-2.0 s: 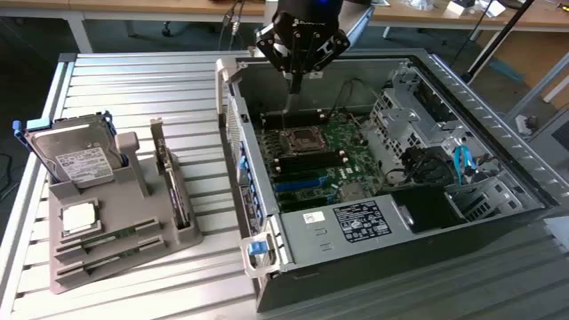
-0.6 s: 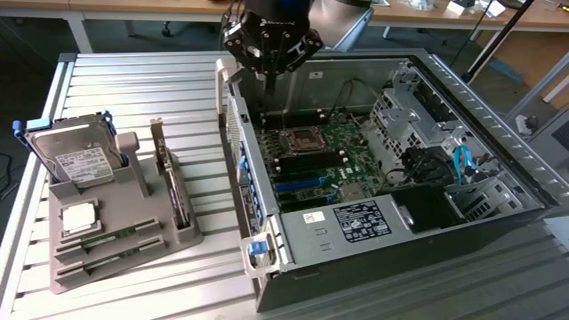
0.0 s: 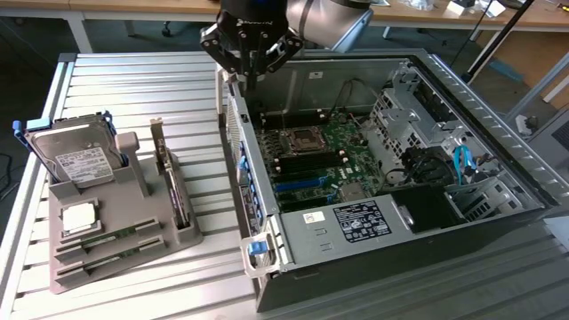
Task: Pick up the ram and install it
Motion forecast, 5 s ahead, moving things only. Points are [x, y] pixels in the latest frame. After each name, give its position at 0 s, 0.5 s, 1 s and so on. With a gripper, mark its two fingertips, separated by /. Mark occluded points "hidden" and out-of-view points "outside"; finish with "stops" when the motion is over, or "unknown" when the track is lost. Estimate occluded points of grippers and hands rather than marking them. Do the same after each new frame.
black robot gripper: [248, 95]/[254, 95] [225, 97]/[231, 97] [202, 99]/[209, 99] [180, 100]/[188, 100] [157, 102]/[164, 102] [134, 104]/[141, 104] [114, 108]/[122, 107] [111, 115]/[120, 114] [108, 126]/[117, 125] [103, 140]/[113, 139] [100, 152]/[110, 150]

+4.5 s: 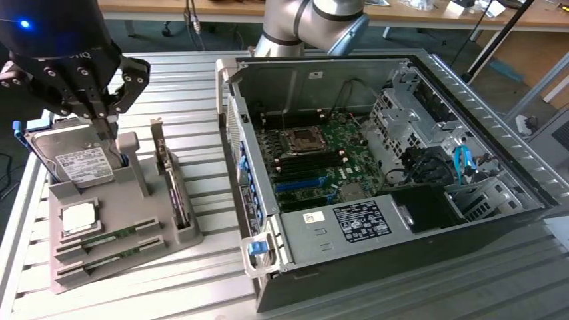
black robot gripper: [103, 140]/[113, 139] [100, 152]/[110, 150] [96, 163]/[107, 162] [93, 175]/[104, 174] [90, 190]/[101, 188] [89, 196]/[100, 194] stops

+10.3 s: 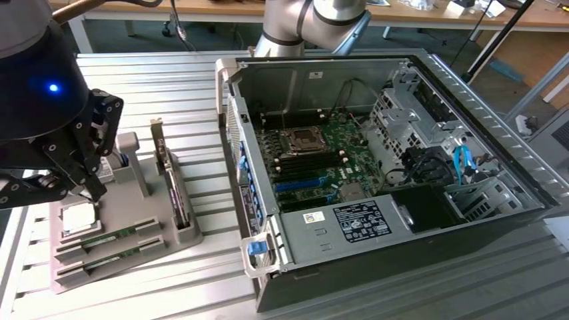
black robot gripper: [95, 198]/[102, 192] [96, 198]/[102, 191] [96, 198]/[101, 191] [97, 198]/[101, 191] [98, 198]/[101, 191] [98, 198]/[100, 191] [98, 199]/[100, 191] [99, 201]/[100, 193] [100, 207]/[101, 198] [103, 213]/[103, 204] [106, 219]/[106, 210]

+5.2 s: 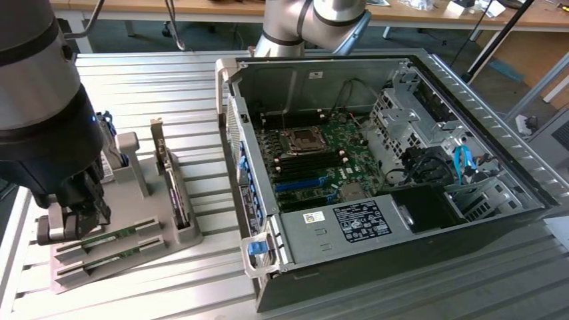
black robot gripper: [107, 222]/[107, 213] [108, 228]/[108, 220] [112, 235]/[111, 226] [115, 241]/[114, 233] [116, 245]/[115, 237] [118, 249]/[116, 241] [119, 253]/[117, 245] [120, 256]/[119, 248] [121, 258]/[120, 250] stops

